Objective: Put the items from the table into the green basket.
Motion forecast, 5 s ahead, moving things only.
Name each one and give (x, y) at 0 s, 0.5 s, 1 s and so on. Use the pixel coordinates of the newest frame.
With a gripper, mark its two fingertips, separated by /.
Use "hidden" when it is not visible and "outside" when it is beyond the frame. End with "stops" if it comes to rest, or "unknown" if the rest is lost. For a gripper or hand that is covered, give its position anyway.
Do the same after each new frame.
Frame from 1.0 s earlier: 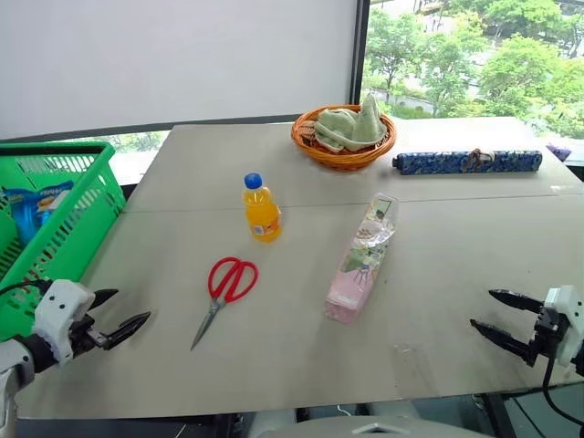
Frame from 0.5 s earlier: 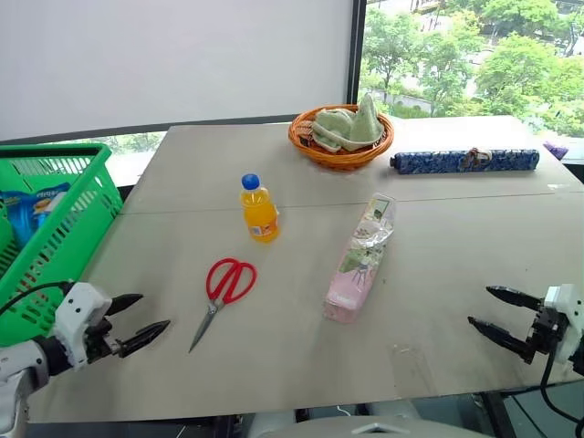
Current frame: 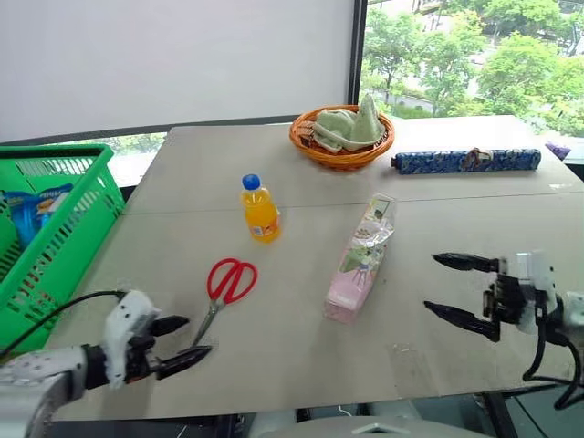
red-handled scissors: (226, 294) (235, 287) (241, 281) (216, 244) (187, 180) (210, 169) (211, 172) (207, 171) (199, 173) (196, 170) (214, 167)
orange drink bottle: (261, 212) (270, 210) (277, 210) (275, 209) (270, 207) (262, 208) (263, 209) (261, 202) (256, 186) hidden hidden
orange wicker basket: (341, 139) (351, 142) (358, 145) (357, 142) (354, 135) (346, 135) (344, 138) (342, 137) (334, 136) (334, 135) (350, 140)
light green cloth: (349, 127) (359, 131) (365, 134) (365, 130) (362, 124) (353, 123) (351, 126) (350, 125) (341, 124) (341, 124) (358, 129)
left gripper: (190, 320)/(213, 348) (210, 313)/(232, 332) (222, 305)/(242, 314) (202, 270)/(210, 272) (178, 186)/(192, 184) (192, 159)/(220, 161) (203, 199)/(240, 217) (245, 196)/(279, 211) (240, 179)/(277, 187) outside outside
right gripper: (433, 256)/(423, 302) (413, 251)/(407, 304) (407, 249)/(401, 302) (407, 242)/(398, 294) (414, 211)/(396, 256) (426, 184)/(398, 221) (431, 202)/(404, 239) (426, 206)/(400, 243) (416, 202)/(389, 240) (391, 190)/(369, 235) (381, 191)/(365, 239)

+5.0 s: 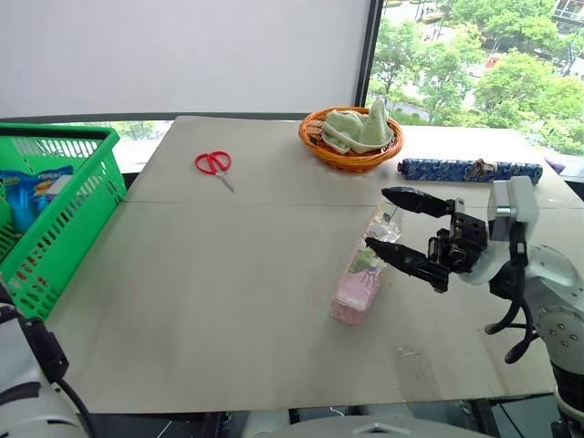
red-handled scissors: (214, 167) (211, 169) (205, 174) (196, 179) (186, 182) (198, 176) (222, 167) (207, 171) (191, 176) (177, 180) (190, 173)
long pink plastic package: (367, 262) (365, 262) (360, 260) (354, 259) (327, 233) (336, 227) (355, 228) (344, 227) (335, 227) (294, 160) (123, 138)
orange wicker basket: (350, 140) (347, 138) (339, 139) (330, 140) (320, 139) (332, 137) (356, 137) (342, 137) (327, 136) (305, 110) (298, 104)
light green cloth: (358, 129) (354, 126) (346, 128) (336, 129) (327, 128) (339, 126) (363, 126) (349, 125) (333, 125) hidden hidden
left gripper: outside (152, 131)/(194, 145) (298, 223)/(326, 244) (338, 250)/(360, 265) (301, 203)/(309, 209) (224, 155)/(235, 158) (151, 130)/(172, 135) (304, 191)/(330, 209) (322, 225)/(340, 240) (280, 174)/(292, 196) outside
right gripper: (381, 191)/(365, 239) (401, 198)/(382, 240) (445, 244)/(425, 277) (463, 261)/(438, 292) (450, 245)/(425, 277) (417, 216)/(396, 254) (383, 191)/(368, 235) (396, 210)/(379, 248) (411, 212)/(388, 249) (408, 204)/(384, 243) (388, 199)/(371, 242)

